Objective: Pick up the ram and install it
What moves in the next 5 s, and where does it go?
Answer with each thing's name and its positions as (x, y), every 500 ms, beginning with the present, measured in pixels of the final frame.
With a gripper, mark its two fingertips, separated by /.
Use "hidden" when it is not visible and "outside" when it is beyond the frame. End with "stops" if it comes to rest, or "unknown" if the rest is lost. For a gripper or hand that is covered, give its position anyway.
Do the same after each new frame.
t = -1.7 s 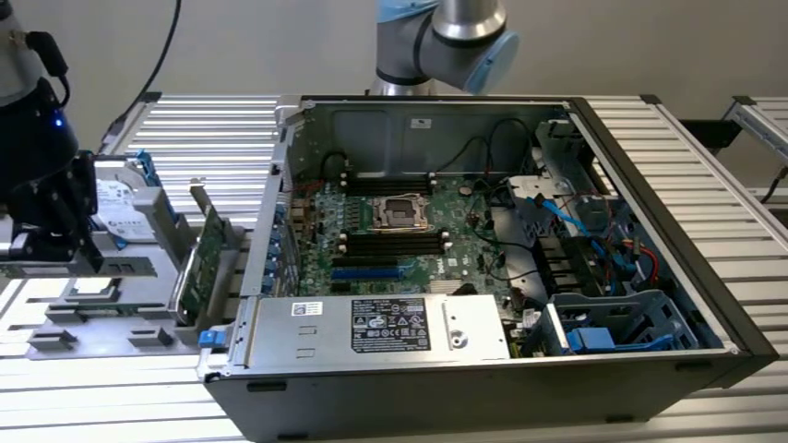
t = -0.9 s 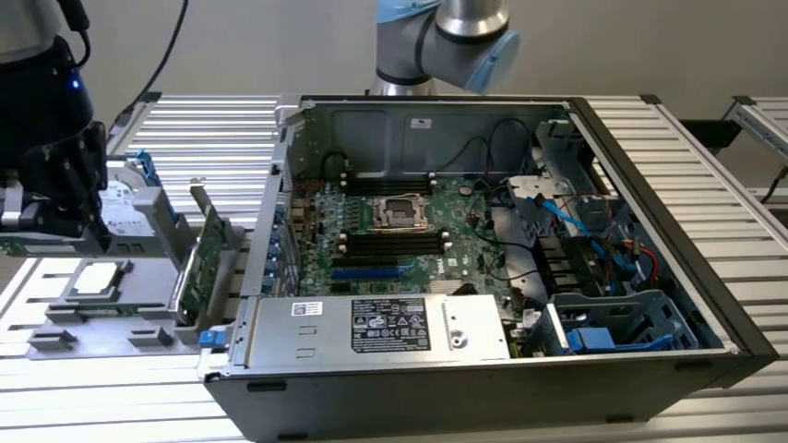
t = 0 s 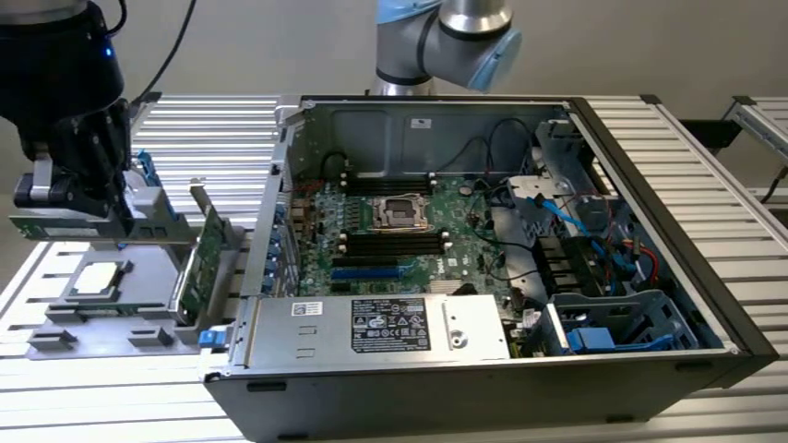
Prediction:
green RAM stick: (100, 228) (120, 222) (139, 218) (156, 214) (170, 207) (183, 200) (196, 193) (209, 186) (223, 178) (238, 169) (252, 160)
gripper: (117, 229)/(116, 232) (135, 223)/(134, 226) (155, 217)/(154, 220) (173, 213)/(172, 216) (188, 209)/(187, 212) (202, 207)/(201, 210) (213, 201)/(213, 204) (224, 186)/(224, 189) (235, 172)/(234, 175) (248, 164)/(247, 166) (265, 159)/(264, 161)

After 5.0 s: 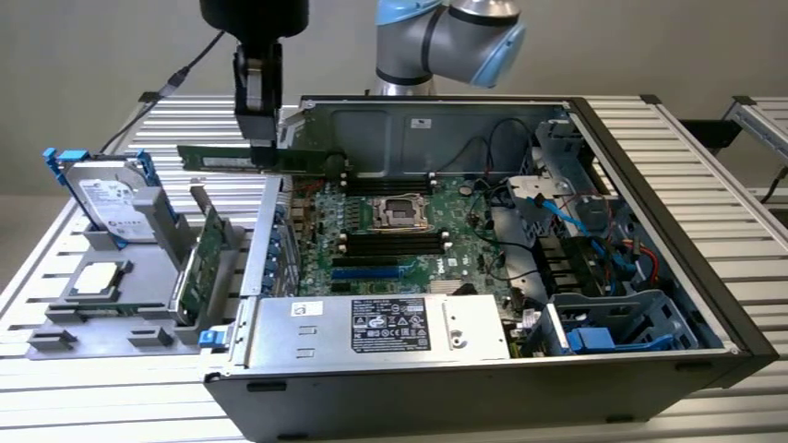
green RAM stick: (252, 160) (273, 157) (293, 154) (313, 152) (334, 149) (349, 145) (362, 142) (376, 138) (382, 137) (388, 136) (395, 135)
gripper: (265, 159)/(264, 161) (285, 156)/(285, 158) (306, 154)/(306, 156) (327, 151)/(327, 153) (345, 148)/(345, 150) (359, 144)/(359, 146) (372, 140)/(372, 142) (384, 135)/(385, 138) (394, 132)/(394, 133) (401, 129)/(402, 131) (408, 129)/(408, 131)

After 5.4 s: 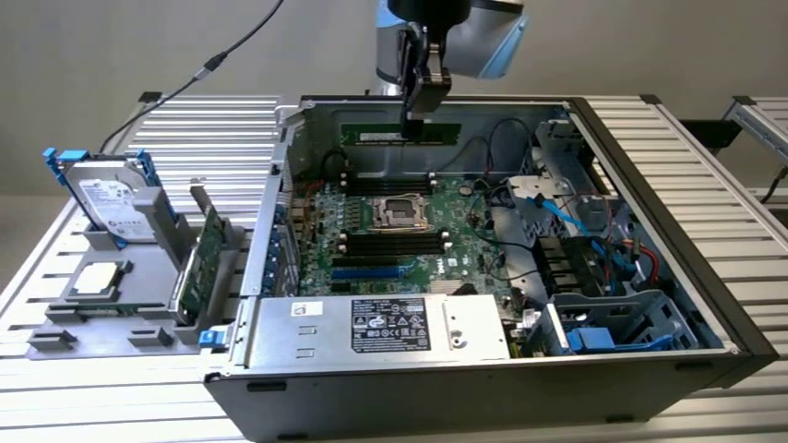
green RAM stick: (400, 134) (404, 137) (406, 140) (406, 141) (406, 141) (405, 144) (403, 147) (401, 152) (401, 160) (400, 168) (400, 175)
gripper: (408, 132)/(409, 134) (412, 135)/(412, 137) (413, 138)/(413, 140) (413, 139)/(413, 141) (413, 139)/(413, 141) (413, 139)/(413, 141) (410, 143)/(410, 144) (408, 150)/(409, 152) (408, 158)/(408, 160) (408, 166)/(408, 168) (408, 174)/(408, 176)

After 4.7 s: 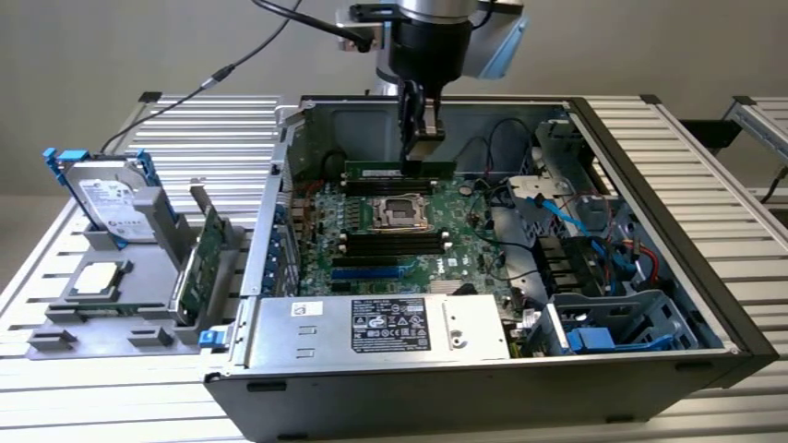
green RAM stick: (400, 171) (400, 177) (399, 183) (399, 189) (399, 194) (399, 200) (399, 205) (399, 210) (398, 220) (398, 228) (397, 230)
gripper: (408, 169)/(408, 171) (408, 177)/(408, 179) (407, 183)/(407, 185) (407, 188)/(407, 190) (407, 194)/(408, 196) (407, 199)/(408, 201) (407, 204)/(407, 206) (407, 209)/(407, 211) (406, 214)/(407, 216) (404, 226)/(405, 228) (404, 230)/(404, 232)

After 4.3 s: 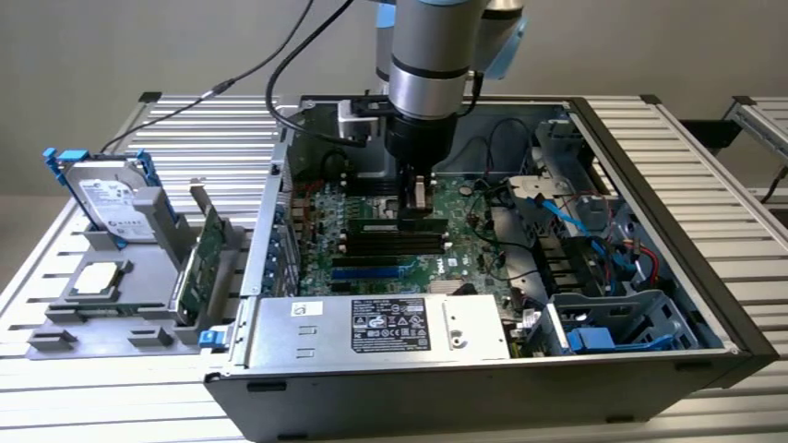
gripper: (405, 222)/(405, 224) (404, 228)/(404, 230) (403, 231)/(403, 233) (403, 232)/(403, 234) stops

